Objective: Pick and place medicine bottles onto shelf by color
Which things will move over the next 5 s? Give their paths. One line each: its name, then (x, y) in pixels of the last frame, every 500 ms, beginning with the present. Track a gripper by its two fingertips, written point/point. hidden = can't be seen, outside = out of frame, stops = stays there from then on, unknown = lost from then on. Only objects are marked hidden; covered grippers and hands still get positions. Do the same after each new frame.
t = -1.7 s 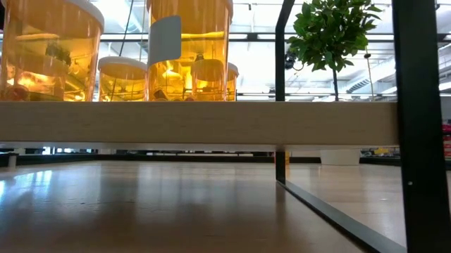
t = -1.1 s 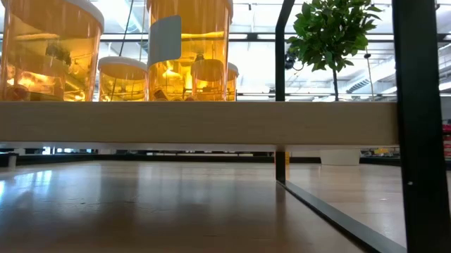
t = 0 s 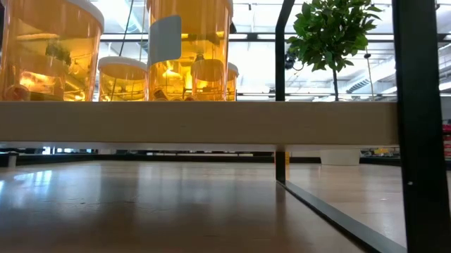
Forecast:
left gripper: (224, 44)/(237, 32) (254, 69)/(265, 60) (271, 110)/(285, 105) (276, 119)/(292, 113) (265, 76)/(279, 67) (209, 59)/(224, 52) (172, 44)/(189, 37) (153, 36)/(170, 31) (151, 36)/(168, 31) stops
right gripper: outside outside outside outside (315, 27)/(326, 33) (278, 85)/(292, 89) (270, 123)/(291, 125) (271, 131)/(293, 133) (272, 134)/(292, 135) (272, 137)/(291, 137) (273, 138)/(289, 138)

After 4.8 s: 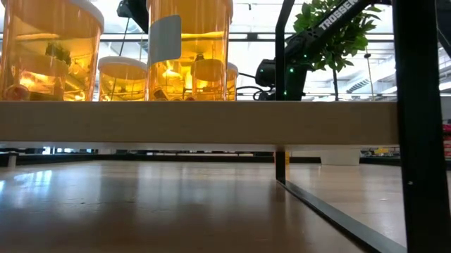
amber medicine bottle: (282, 149) (279, 148) hidden hidden hidden (172, 144) (161, 148) stops
left gripper: (147, 34)/(164, 30) (148, 34)/(165, 30) (146, 36)/(163, 30) (142, 30)/(157, 24) (131, 20)/(146, 13) (128, 15)/(135, 6) (128, 15)/(135, 6) (128, 16)/(135, 7) (136, 53)/(144, 46) (149, 94)/(167, 91) (149, 112)/(171, 110)
right gripper: (273, 138)/(290, 138) (271, 138)/(288, 138) (250, 119)/(266, 120) (213, 103)/(227, 105) (180, 110)/(195, 111) (166, 129)/(182, 130) (154, 130)/(171, 131) (183, 93)/(200, 99) (233, 27)/(244, 40) (277, 4)/(288, 6) (277, 5)/(288, 8)

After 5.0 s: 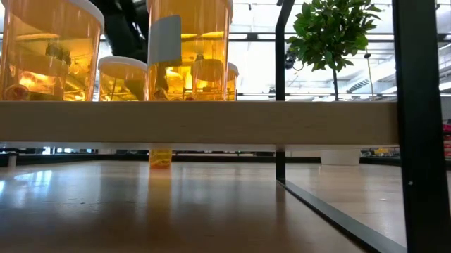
left gripper: (149, 112)/(171, 110) (150, 121)/(171, 119) (151, 129)/(171, 128) (149, 128)/(169, 128) (144, 115)/(162, 113) (125, 99)/(140, 97) (70, 90)/(84, 86) (16, 81)/(34, 77) outside outside outside
right gripper: (277, 5)/(288, 8) (278, 8)/(287, 11) (279, 10)/(287, 14) (280, 12)/(289, 17) (282, 14)/(294, 18) (287, 13)/(304, 15) (302, 10)/(316, 13) (305, 9)/(323, 10) (307, 10)/(324, 11) (311, 12)/(326, 13) (315, 10)/(330, 12)

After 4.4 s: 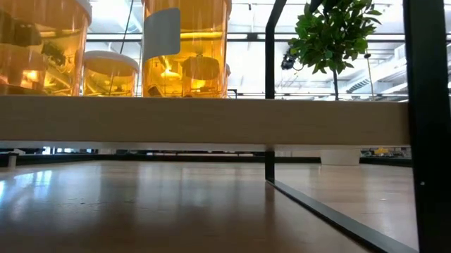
right gripper: (310, 12)/(326, 13) (314, 11)/(329, 12) (319, 9)/(333, 11) (321, 8)/(335, 10) (321, 8)/(335, 10) (321, 8)/(335, 10) (320, 8)/(334, 10) (328, 8)/(341, 10) outside outside outside

